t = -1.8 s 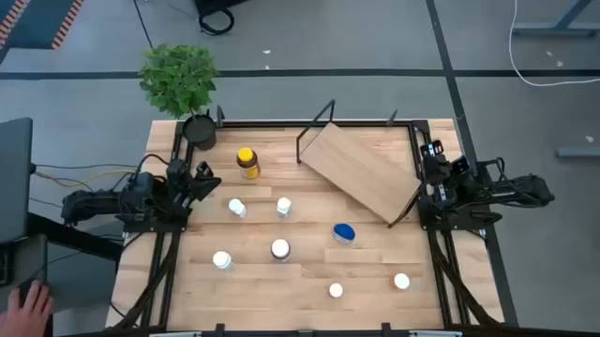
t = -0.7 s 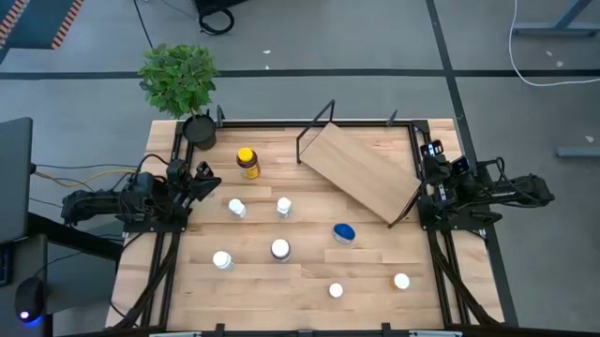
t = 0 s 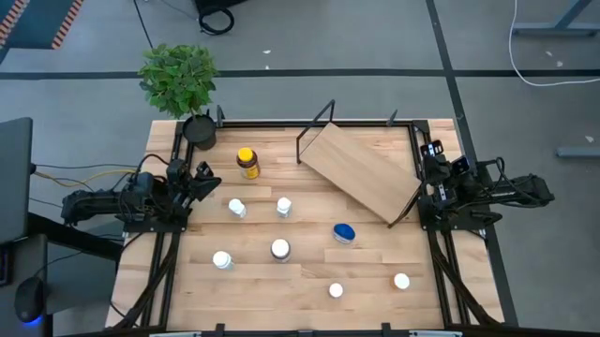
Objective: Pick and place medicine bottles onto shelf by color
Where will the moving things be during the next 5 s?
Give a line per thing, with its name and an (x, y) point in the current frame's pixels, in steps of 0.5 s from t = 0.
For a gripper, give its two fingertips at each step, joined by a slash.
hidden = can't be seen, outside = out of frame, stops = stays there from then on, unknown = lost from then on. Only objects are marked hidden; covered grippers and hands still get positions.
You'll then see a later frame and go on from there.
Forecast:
brown bottle with yellow cap: (248, 163) (248, 163) (248, 163) (248, 163) (248, 163) (248, 163) (249, 163) (249, 163) (249, 164) (253, 169) (287, 168)
robot's left gripper: (222, 180)/(221, 182) (221, 177)/(220, 179) (241, 151)/(241, 153) (243, 112)/(243, 113) (243, 134)/(245, 139) (228, 135)/(242, 148) (237, 151)/(252, 162) (238, 150)/(254, 161) (240, 152)/(252, 161) (243, 159)/(252, 168) (276, 148)/(281, 160)
robot's right gripper: (423, 155)/(423, 155) (423, 155)/(423, 155) (438, 146)/(438, 146) (383, 126)/(383, 126) (324, 133)/(324, 133) (301, 142)/(301, 142) (311, 125)/(311, 125) (320, 119)/(320, 119) (320, 120)/(321, 120) (335, 116)/(335, 116) (362, 104)/(362, 104)

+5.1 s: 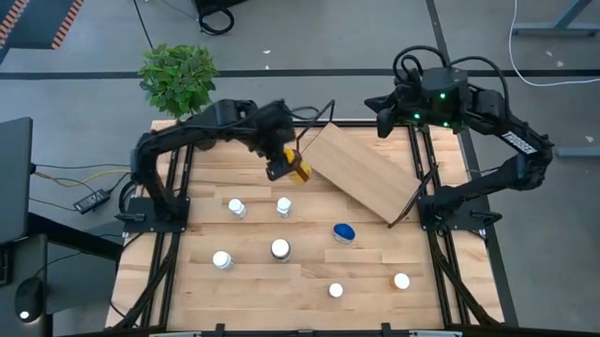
brown bottle with yellow cap: (295, 167) (306, 159) (317, 154) (318, 151) (317, 149) stops
robot's left gripper: (283, 151)/(288, 164) (303, 145)/(308, 157) (313, 137)/(317, 150) (315, 137)/(315, 150) (315, 136)/(316, 151) (315, 127)/(317, 145) (317, 129)/(319, 148) (301, 133)/(306, 150) (264, 146)/(270, 157) (245, 158)/(251, 167) (245, 159)/(250, 167)
robot's right gripper: (365, 103)/(365, 103) (366, 104)/(367, 104) (367, 107)/(367, 107) (367, 109)/(367, 108) (367, 109)/(367, 109) (367, 109)/(367, 109) (365, 113)/(365, 113) (365, 140)/(366, 139) (327, 165)/(335, 155) (317, 146)/(330, 135) (311, 145)/(323, 133)

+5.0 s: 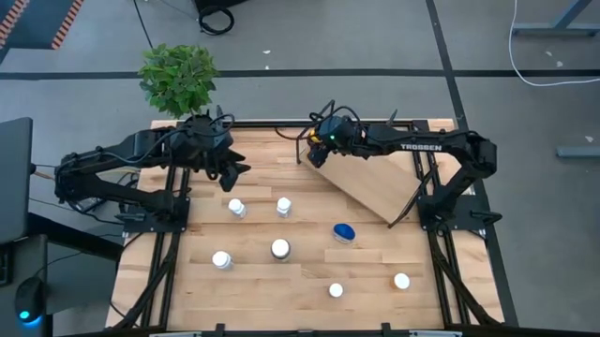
brown bottle with yellow cap: (316, 146) (318, 144) (318, 143) (315, 146) (314, 148) (314, 148) (314, 147) (321, 141) (328, 133) (335, 125) (337, 125)
robot's right gripper: (311, 145)/(323, 133) (312, 136)/(324, 124) (317, 132)/(330, 122) (313, 138)/(325, 127) (309, 142)/(323, 129) (307, 146)/(321, 133) (309, 144)/(321, 133) (313, 140)/(321, 132) (328, 124)/(339, 118) (331, 120)/(342, 115) (334, 121)/(347, 114)

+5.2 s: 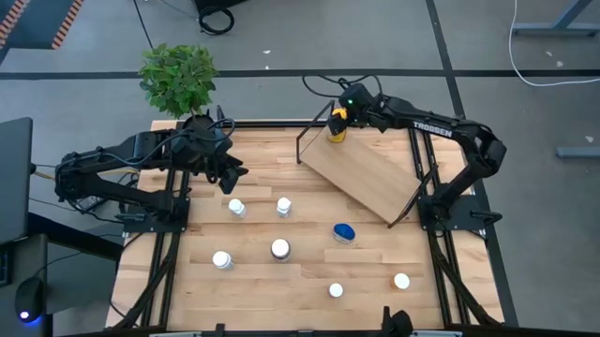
small jar with blue lid: (344, 233) (344, 233) (344, 233) hidden hidden hidden hidden hidden hidden (320, 150) (319, 149)
robot's right gripper: (335, 119)/(350, 112) (319, 162)/(330, 150) (336, 227)/(341, 208) (339, 243)/(346, 223) (341, 243)/(348, 225) (343, 244)/(348, 232) (336, 240)/(342, 228) (331, 235)/(337, 225) (317, 194)/(325, 186) (323, 153)/(331, 147) (319, 152)/(327, 145)

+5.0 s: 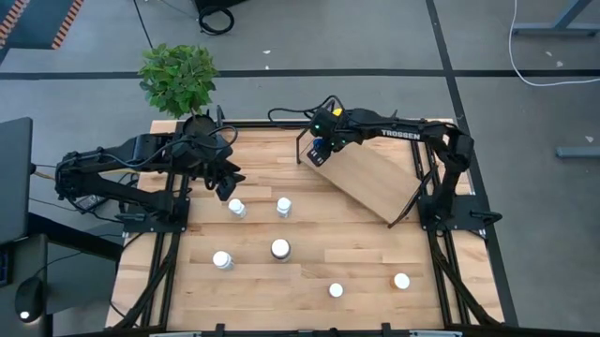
robot's left gripper: (240, 170)/(245, 178) (240, 170)/(245, 177) (240, 170)/(245, 177) (240, 170)/(245, 177) (240, 170)/(244, 178) (230, 169)/(234, 178) (220, 169)/(223, 177) stops
robot's right gripper: (319, 152)/(327, 145) (317, 153)/(325, 146) (316, 154)/(326, 145) (315, 153)/(327, 142) (284, 187)/(292, 170) (275, 208)/(284, 192) (276, 215)/(285, 200) (278, 211)/(287, 197) (278, 205)/(288, 191) (280, 210)/(289, 197) (280, 209)/(288, 198)

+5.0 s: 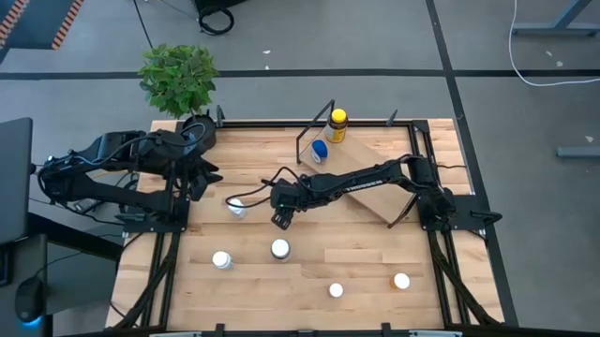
robot's left gripper: (219, 170)/(223, 178) (219, 170)/(222, 178) (218, 170)/(222, 178) (217, 169)/(221, 177) (217, 167)/(221, 175) (215, 160)/(221, 168) (215, 160)/(221, 167) (215, 161)/(221, 167) (215, 160)/(221, 167) (215, 159)/(221, 166) (215, 178)/(220, 186)
robot's right gripper: (280, 209)/(288, 198) (293, 205)/(299, 196) (299, 195)/(305, 186) (326, 180)/(333, 172) (347, 154)/(356, 149) (350, 141)/(359, 135) (351, 147)/(358, 141) (352, 146)/(360, 139) (352, 145)/(362, 137) (347, 147)/(357, 140) (326, 177)/(333, 165)

